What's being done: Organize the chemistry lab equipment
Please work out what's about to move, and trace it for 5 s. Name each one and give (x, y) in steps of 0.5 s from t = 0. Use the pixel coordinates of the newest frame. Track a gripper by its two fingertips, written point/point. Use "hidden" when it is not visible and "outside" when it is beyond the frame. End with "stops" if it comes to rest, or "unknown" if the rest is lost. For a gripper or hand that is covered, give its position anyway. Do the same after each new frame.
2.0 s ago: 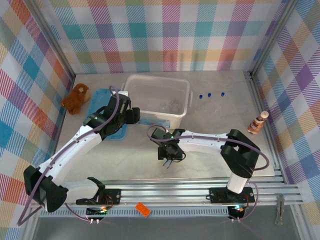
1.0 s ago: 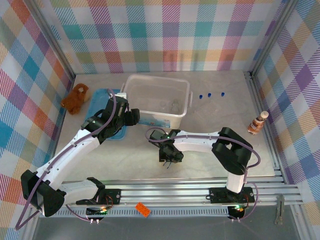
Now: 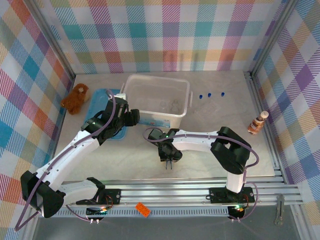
blue tweezers: (169, 161) (169, 162) (169, 161) (167, 153) hidden hidden (155, 99) (153, 105) (152, 109) hidden hidden
robot's left gripper: (121, 113)/(136, 113) (121, 113)/(136, 113) (121, 114)/(136, 113) (119, 113)/(134, 112) (111, 112)/(126, 110) (108, 114)/(123, 111) (106, 116)/(122, 114) stops
robot's right gripper: (165, 158)/(172, 158) (166, 161)/(172, 160) (168, 162)/(172, 161) (164, 151)/(167, 150) (158, 119)/(161, 118) (153, 92)/(155, 90) (157, 104)/(159, 102) (155, 110)/(157, 108) (154, 115)/(156, 112) (153, 116)/(158, 112) (152, 101)/(160, 94)

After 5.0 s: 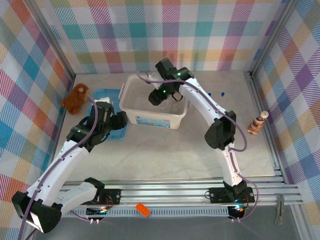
robot's left gripper: (107, 118)/(122, 115) (103, 124)/(117, 119) (96, 140)/(110, 129) (98, 148)/(109, 135) (103, 145)/(112, 132) (105, 142)/(113, 129) (106, 141)/(113, 128) (106, 140)/(111, 126) stops
robot's right gripper: (152, 101)/(160, 94) (146, 111)/(154, 104) (144, 134)/(153, 127) (146, 128)/(156, 122) (148, 126)/(157, 120) (155, 130)/(165, 125) (177, 138)/(190, 136) (187, 128)/(199, 131) (189, 127)/(200, 130) (189, 121)/(199, 125) (189, 117)/(198, 122)

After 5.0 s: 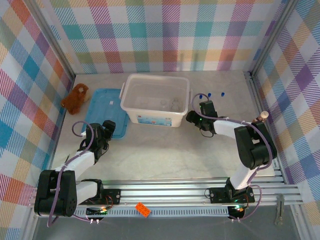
blue plastic lid: (107, 113) (107, 113) (107, 113) (107, 113) (107, 113) (107, 110) (108, 106) (108, 103) stops
clear rack with blue-capped test tubes: (210, 104) (210, 102) (214, 99) (216, 97) stops
robot's left gripper: (107, 138)/(112, 124) (107, 138)/(112, 124) (107, 139)/(112, 125) (106, 139)/(112, 125) (107, 141)/(113, 127) (108, 139)/(111, 124) (109, 130)/(108, 116) (110, 128)/(110, 114) stops
robot's right gripper: (190, 117)/(199, 122) (195, 114)/(204, 121) (204, 110)/(211, 118) (207, 108)/(214, 116) (202, 112)/(211, 119) (201, 118)/(211, 124) (200, 120)/(211, 125) (197, 122)/(208, 127) stops

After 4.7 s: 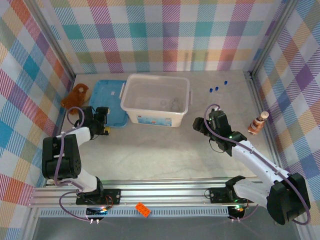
blue plastic lid: (108, 103) (108, 103) (108, 103) (109, 100) (110, 96) stops
robot's left gripper: (108, 126)/(108, 111) (108, 128)/(109, 112) (108, 127)/(109, 112) (109, 125)/(109, 110) (109, 114)/(108, 100) (110, 116)/(109, 102) (110, 116)/(110, 102) (108, 116)/(109, 102) (110, 121)/(111, 106) (111, 119)/(112, 105) (112, 117)/(113, 103)

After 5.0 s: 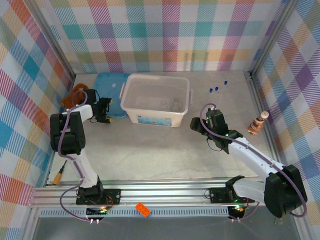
blue plastic lid: (110, 94) (111, 92) (112, 90) (112, 88) (111, 85) (108, 85) (106, 87) (105, 91) (104, 95) (104, 95) (104, 91)
brown teddy bear: (75, 99) (75, 99) (75, 99) (75, 99) (75, 99) (75, 99) (74, 100) (73, 101) (72, 101) stops
robot's left gripper: (112, 117)/(113, 103) (113, 115)/(114, 102) (115, 108)/(115, 95) (116, 105)/(117, 96) (117, 101)/(117, 92) (116, 97)/(116, 90) (114, 97)/(114, 91) (112, 103)/(111, 94) (111, 106)/(109, 96) (117, 111)/(113, 102) (119, 108)/(116, 100)

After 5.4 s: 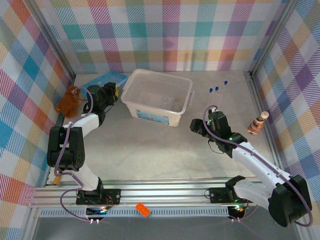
blue plastic lid: (103, 86) (102, 88) (101, 89) (99, 88) (99, 88) (98, 84) (98, 80) (102, 70) (109, 58) (116, 46) (118, 43)
robot's left gripper: (117, 89)/(116, 84) (117, 93)/(116, 87) (118, 98)/(117, 94) (113, 97)/(112, 91) (113, 95)/(113, 92) (111, 86)/(111, 83) (112, 82)/(112, 79) (114, 72)/(114, 68) (119, 68)/(119, 65) (127, 73)/(129, 71) (126, 80)/(127, 78)
robot's right gripper: (193, 123)/(204, 127) (193, 123)/(204, 127) (194, 123)/(205, 127) (193, 124)/(205, 127) (193, 124)/(205, 128) (193, 124)/(205, 127) (193, 124)/(205, 127) (193, 123)/(204, 127) (192, 119)/(203, 123) (191, 115)/(202, 118) (189, 113)/(200, 115)

